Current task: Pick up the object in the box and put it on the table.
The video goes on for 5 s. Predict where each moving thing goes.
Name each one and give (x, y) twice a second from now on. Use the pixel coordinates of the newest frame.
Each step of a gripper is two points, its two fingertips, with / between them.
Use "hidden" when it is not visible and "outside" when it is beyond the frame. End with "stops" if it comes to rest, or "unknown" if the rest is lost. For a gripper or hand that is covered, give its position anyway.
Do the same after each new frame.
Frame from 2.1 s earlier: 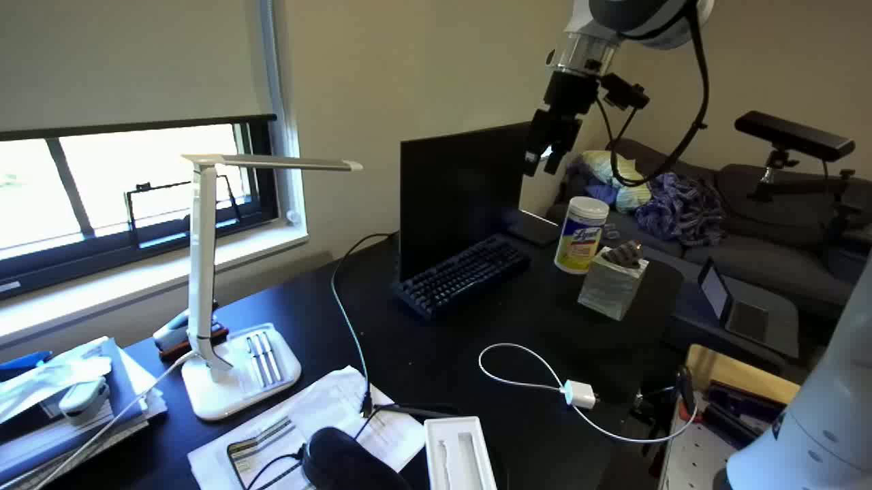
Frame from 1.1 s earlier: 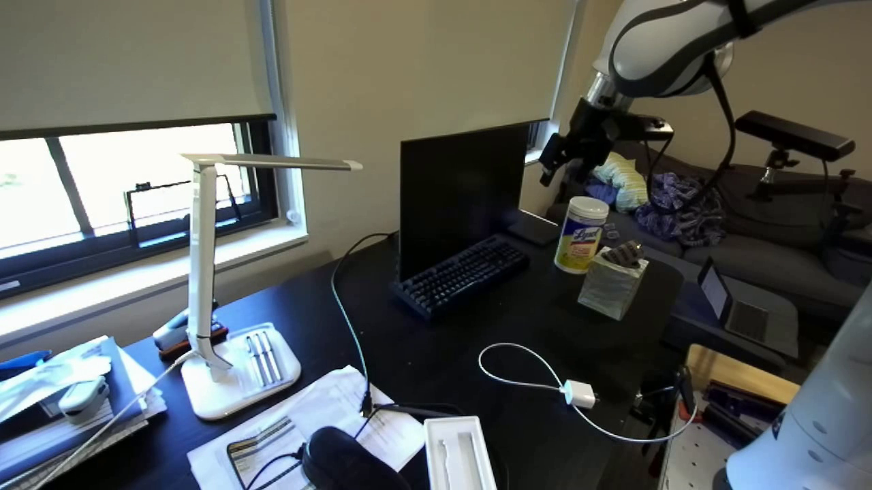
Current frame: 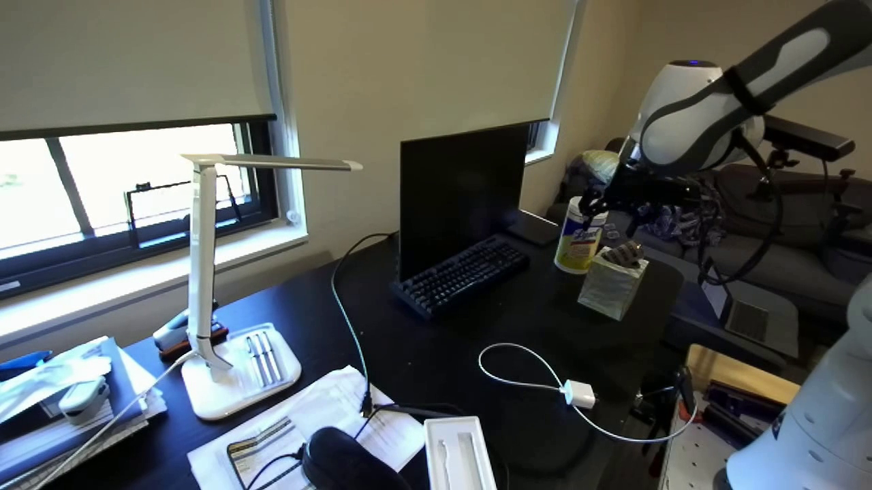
black two-finger gripper: (579, 229)/(609, 237) (592, 228)/(621, 238) (606, 227)/(633, 240) (613, 227)/(639, 242) (607, 231)/(635, 246) (602, 235)/(632, 250) (602, 238)/(631, 253) (607, 239)/(633, 255) (607, 242)/(631, 258) (606, 245)/(629, 260) (605, 247)/(626, 262)

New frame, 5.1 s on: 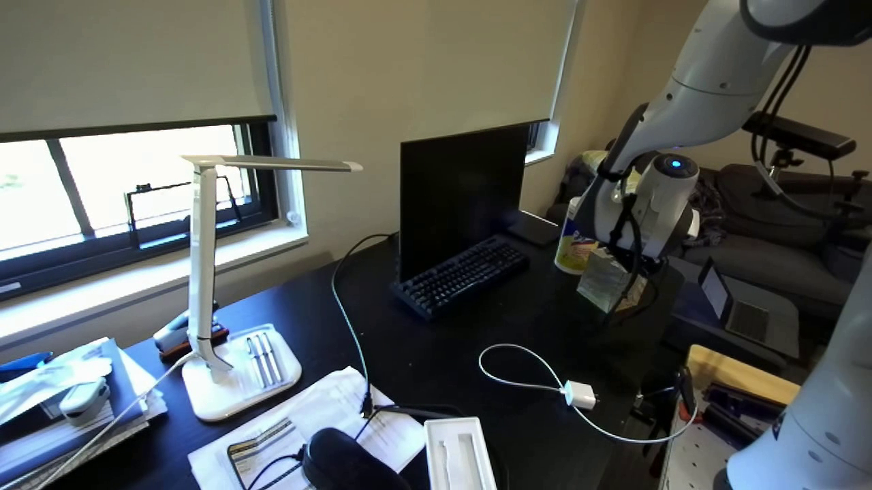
small gray ridged object: (616, 253) (614, 250) (613, 247) (607, 242) (583, 244) (566, 278) (577, 295) (588, 311) (586, 327) stops
black two-finger gripper: (605, 248)/(625, 263) (604, 245)/(622, 259) (604, 242)/(620, 255) (599, 237)/(613, 249) (574, 238)/(589, 251) (558, 270)/(574, 283) (568, 288)/(585, 298) (577, 306)/(596, 312) (568, 316)/(601, 323) (559, 308)/(598, 316) (555, 297)/(590, 305)

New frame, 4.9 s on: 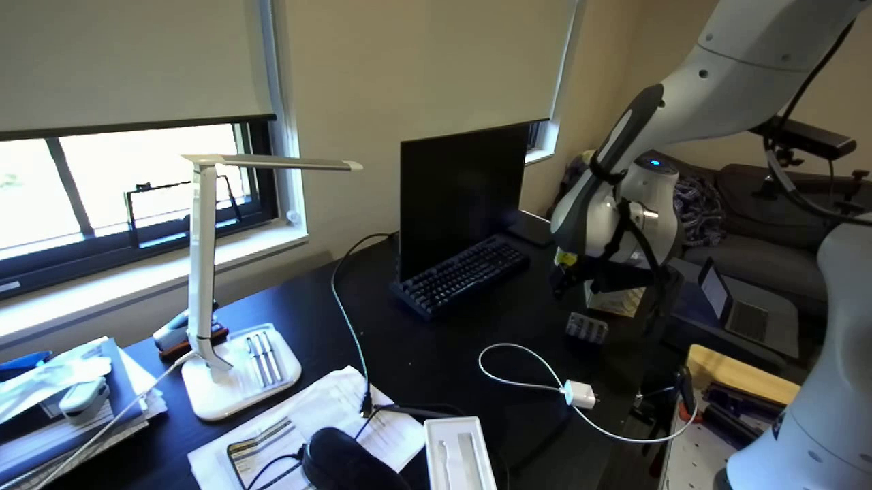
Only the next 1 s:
black two-finger gripper: (556, 295)/(591, 304) (547, 311)/(583, 317) (540, 324)/(575, 329)

